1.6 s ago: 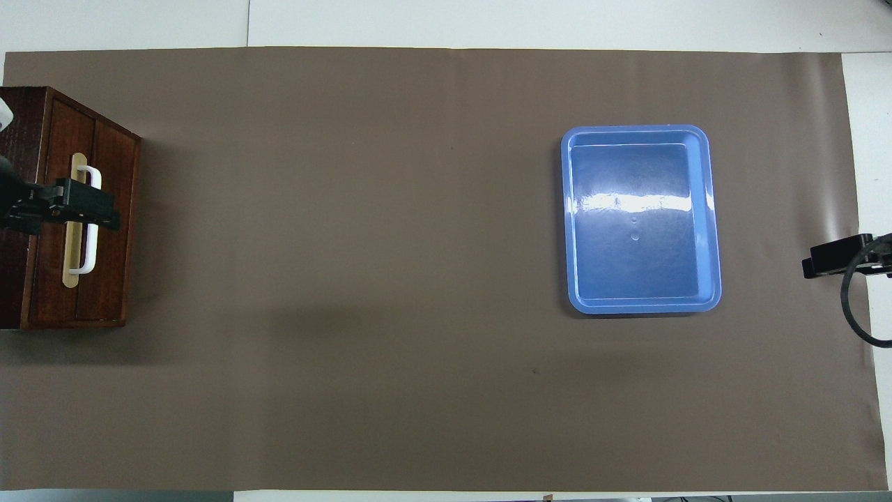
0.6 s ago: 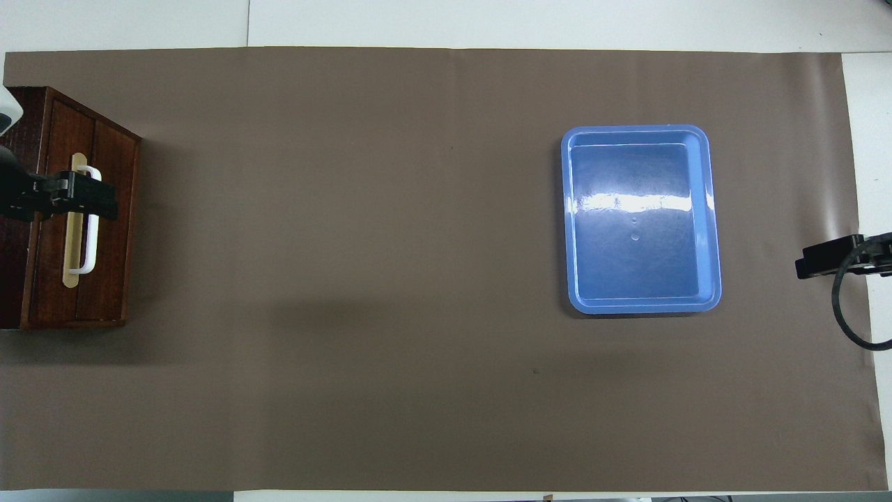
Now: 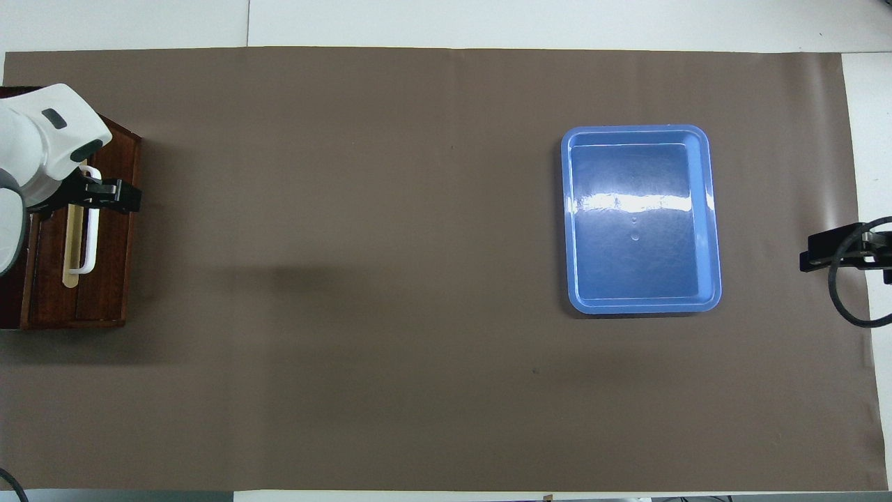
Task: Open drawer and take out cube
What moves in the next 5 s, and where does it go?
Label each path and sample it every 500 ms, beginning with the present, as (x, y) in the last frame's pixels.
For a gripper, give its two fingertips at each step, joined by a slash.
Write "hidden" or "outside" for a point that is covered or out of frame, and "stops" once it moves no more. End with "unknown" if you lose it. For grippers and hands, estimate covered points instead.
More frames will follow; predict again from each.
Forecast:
wooden drawer with white handle: (28, 213) (28, 213) (28, 213) (28, 213) (28, 213) (49, 213) (76, 213) (94, 214) (102, 215) stops
robot's left gripper: (124, 204)/(48, 196) (151, 204)/(84, 190) (145, 207)/(80, 195) (141, 212)/(77, 199) (156, 212)/(94, 201) (185, 207)/(123, 198) (221, 209)/(162, 200) (241, 211)/(182, 204) (244, 204)/(183, 199) (211, 168)/(144, 181) (103, 144)/(54, 191)
robot's right gripper: (886, 274)/(807, 262) (878, 293)/(808, 248) (828, 306)/(793, 236) (774, 276)/(771, 204) (702, 244)/(700, 178) (606, 201)/(600, 138) (561, 194)/(551, 136) (541, 214)/(527, 156) (534, 223)/(524, 163) (535, 219)/(528, 160) (527, 206)/(526, 146)

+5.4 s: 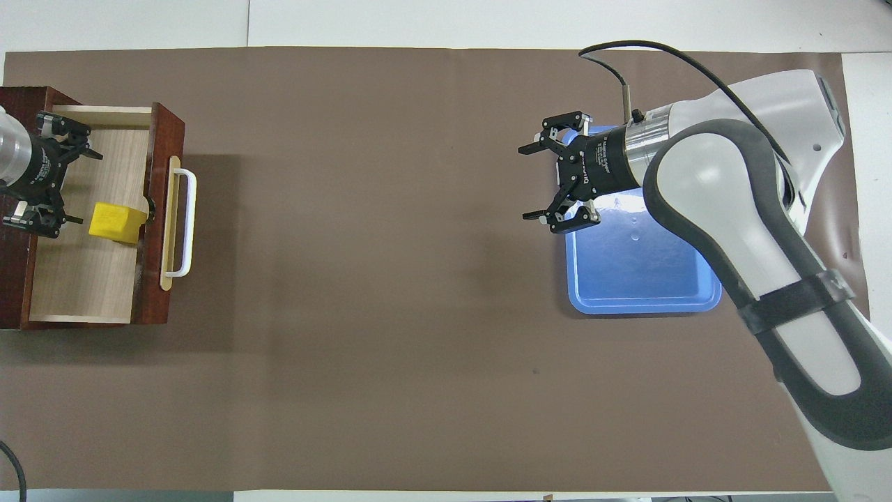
yellow cube: (117, 223) (117, 223) (117, 222) (118, 218) (109, 207) (128, 188) (273, 199) (373, 204) (410, 203) stops
robot's left gripper: (94, 156)/(76, 215) (82, 174)/(76, 232) (98, 186)/(99, 242) (105, 200)/(105, 233) (86, 184)/(87, 219) (112, 157)/(109, 197) (270, 178)/(273, 216) (348, 184)/(360, 219) (389, 190)/(402, 225) stops
robot's right gripper: (526, 213)/(522, 153) (525, 217)/(520, 157) (525, 219)/(520, 159) (526, 221)/(521, 161) (526, 221)/(521, 161) (529, 221)/(523, 162) (529, 222)/(523, 162) (530, 221)/(525, 161) (529, 221)/(523, 161) (527, 215)/(522, 154) (511, 195)/(505, 134)

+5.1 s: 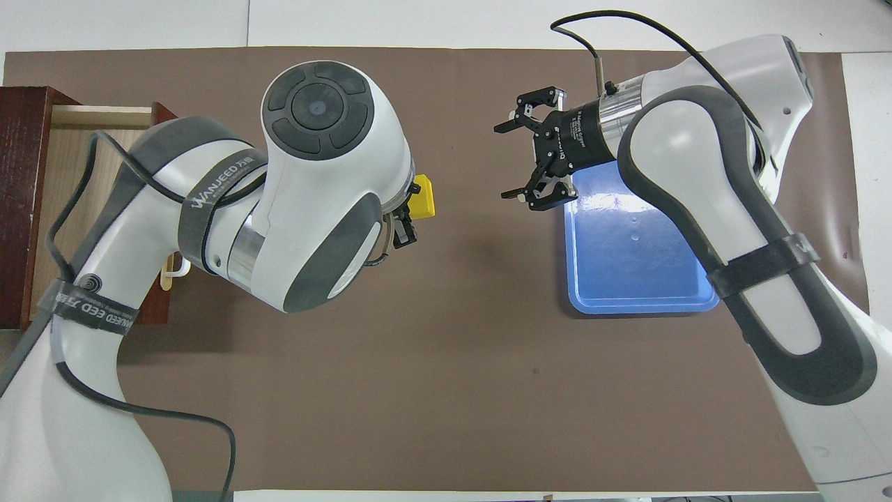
yellow cube: (413, 198) (413, 197) (413, 195) (413, 195) (414, 193) (414, 193) (414, 190) (414, 190) (414, 189) (418, 185) (423, 182)
robot's right gripper: (504, 192)/(497, 132) (470, 212)/(456, 154) (473, 234)/(453, 179) (471, 232)/(449, 175) (469, 223)/(448, 165) (455, 215)/(435, 156) (438, 221)/(418, 162) (430, 221)/(410, 164) (427, 215)/(410, 164) (423, 206)/(412, 171) (429, 200)/(419, 164)

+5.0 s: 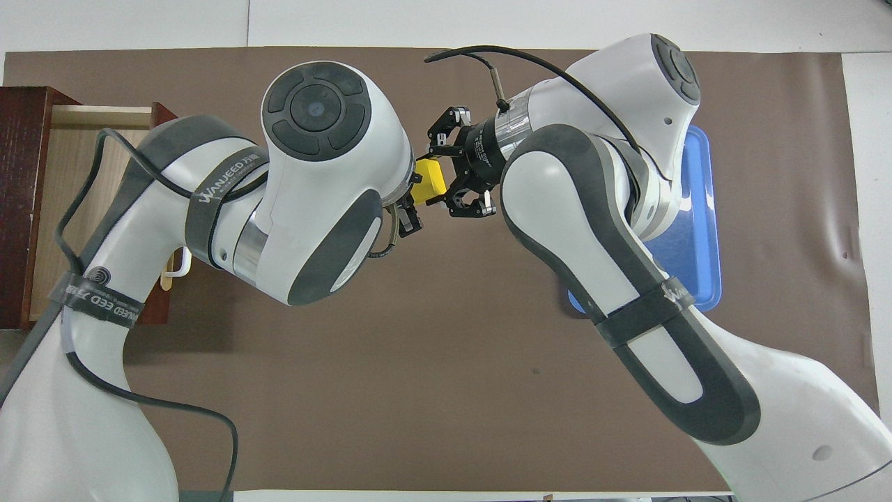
wooden drawer with white handle: (102, 215) (102, 215) (102, 215) (102, 215) (91, 214) (59, 213) (35, 213) (28, 213) stops
yellow cube: (424, 181) (456, 163) (601, 136) (654, 188) (660, 233) (665, 244) (663, 243) (656, 249) stops
robot's left gripper: (386, 168)/(407, 210) (317, 156)/(340, 212) (231, 172)/(238, 228) (176, 185)/(175, 241) (161, 188)/(158, 243) (107, 185)/(103, 240) (71, 188)/(65, 244) (66, 188)/(60, 244) (52, 173)/(43, 233) (62, 172)/(31, 236) (87, 210)/(21, 256)
robot's right gripper: (431, 199)/(421, 163) (462, 179)/(454, 143) (603, 156)/(599, 121) (663, 213)/(658, 182) (662, 253)/(655, 223) (667, 258)/(662, 229) (662, 260)/(659, 231) (654, 266)/(650, 238) (659, 273)/(653, 236) (695, 270)/(679, 220) (764, 262)/(725, 212)

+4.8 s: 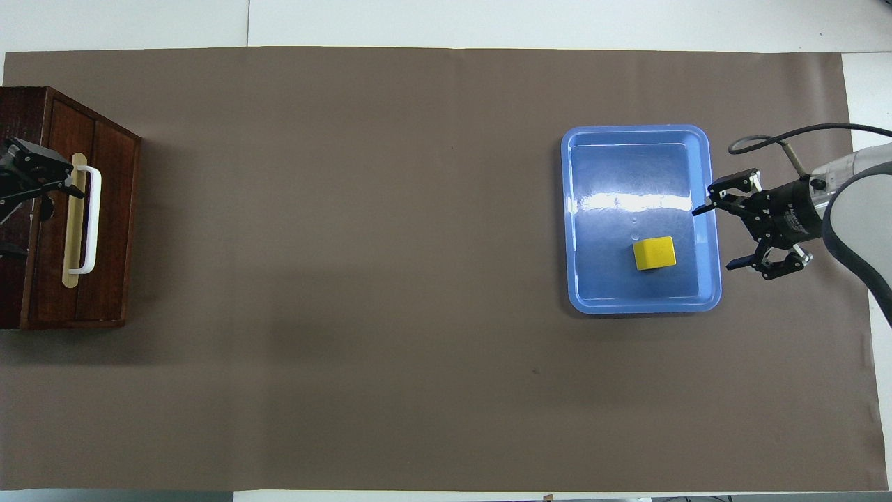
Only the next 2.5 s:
robot's left gripper: (73, 191)/(21, 247) (100, 234)/(23, 262) (104, 232)/(27, 245) (110, 235)/(34, 240) (129, 236)/(52, 235) (126, 235)/(50, 233)
robot's right gripper: (724, 262)/(694, 213) (810, 250)/(756, 207) (819, 246)/(751, 225) (810, 240)/(741, 232) (825, 232)/(753, 228) (820, 229)/(746, 233)

